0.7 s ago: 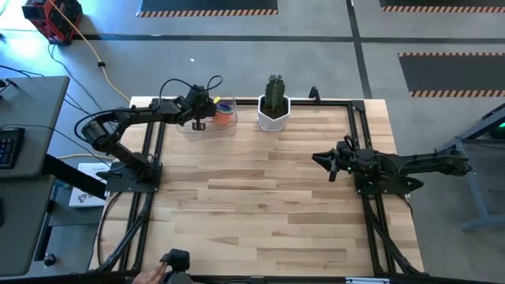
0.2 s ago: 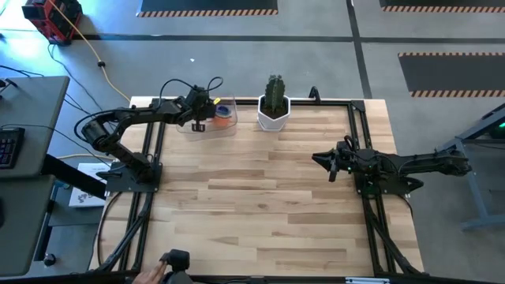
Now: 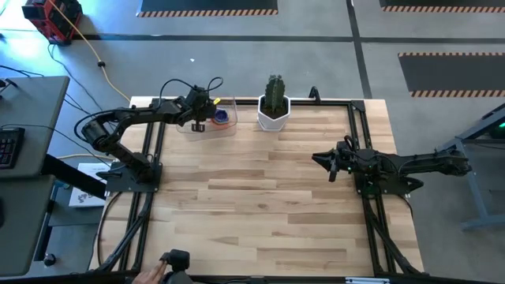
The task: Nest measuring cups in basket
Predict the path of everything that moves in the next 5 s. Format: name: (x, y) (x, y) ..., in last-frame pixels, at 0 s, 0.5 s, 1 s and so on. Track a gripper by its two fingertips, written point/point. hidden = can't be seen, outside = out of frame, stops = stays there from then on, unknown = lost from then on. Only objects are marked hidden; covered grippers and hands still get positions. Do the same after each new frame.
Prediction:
robot's left gripper: (206, 104)/(206, 110) (203, 103)/(203, 109) (212, 107)/(214, 114) (228, 139)/(228, 144) (229, 172)/(228, 175) (228, 179)/(227, 182) (214, 172)/(214, 175) (203, 169)/(203, 173) (196, 167)/(195, 170) (195, 164)/(195, 167) (195, 162)/(195, 165)

